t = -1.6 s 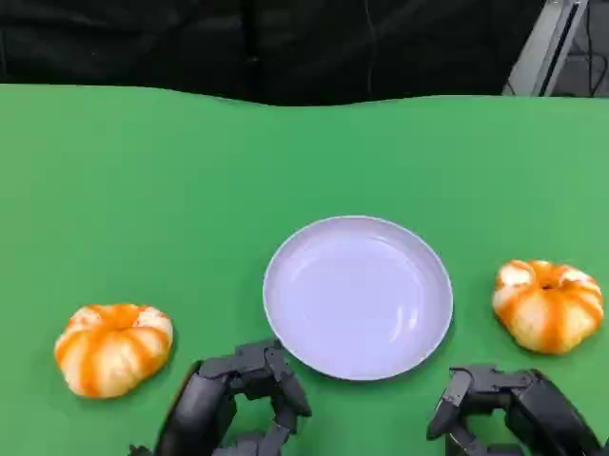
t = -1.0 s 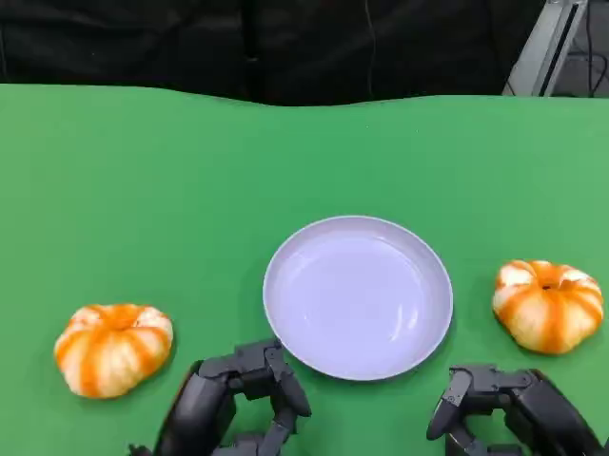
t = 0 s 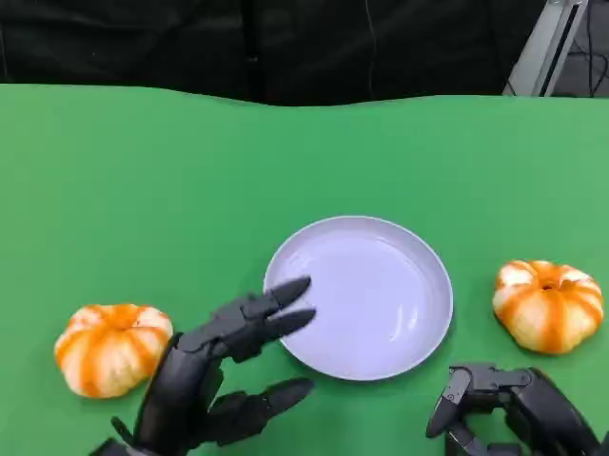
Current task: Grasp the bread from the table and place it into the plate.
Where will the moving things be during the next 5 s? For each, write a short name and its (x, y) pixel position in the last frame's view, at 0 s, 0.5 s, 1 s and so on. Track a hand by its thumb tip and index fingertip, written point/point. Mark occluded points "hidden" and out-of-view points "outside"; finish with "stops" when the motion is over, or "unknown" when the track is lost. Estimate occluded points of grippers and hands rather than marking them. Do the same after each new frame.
orange-striped bread roll: (113, 350) (113, 350) (113, 350) (113, 350) (113, 348) (112, 343) (111, 340) (111, 339) (112, 337) (133, 323) (184, 300)
left robot hand: (310, 384)/(309, 280) (253, 374)/(243, 265) (197, 364)/(177, 250) (158, 367)/(135, 258) (149, 381)/(133, 291) (140, 376)/(132, 300) (132, 367)/(132, 301) (134, 369)/(133, 307) (135, 371)/(134, 312) (153, 361)/(153, 303) (197, 343)/(201, 282)

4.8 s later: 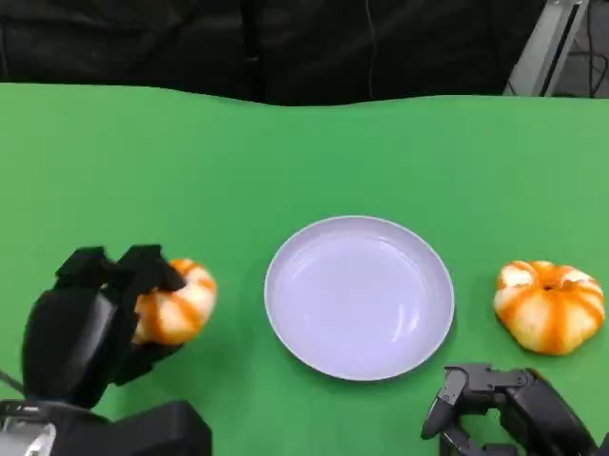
orange-striped bread roll: (165, 303) (212, 295) (260, 288) (308, 280) (322, 286) (337, 291) (345, 295) (334, 298) (325, 308) (328, 318) (328, 319)
left robot hand: (179, 346)/(182, 285) (224, 338)/(229, 278) (268, 330)/(277, 270) (313, 322)/(324, 263) (326, 327)/(339, 269) (340, 332)/(354, 275) (347, 335)/(364, 278) (333, 339)/(360, 273) (330, 338)/(347, 258) (331, 299)/(342, 229) (295, 281)/(310, 213)
right robot hand: (444, 425)/(424, 437) (443, 424)/(423, 436) (441, 423)/(421, 436) (440, 423)/(419, 435) (436, 423)/(415, 436) stops

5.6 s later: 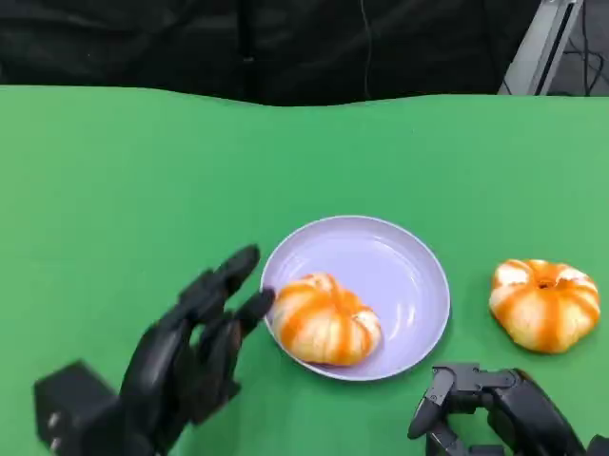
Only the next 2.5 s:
left robot hand: (237, 323)/(257, 249) (231, 368)/(256, 296) (283, 384)/(275, 305) (276, 390)/(280, 342) (269, 396)/(286, 379) (264, 401)/(290, 408)

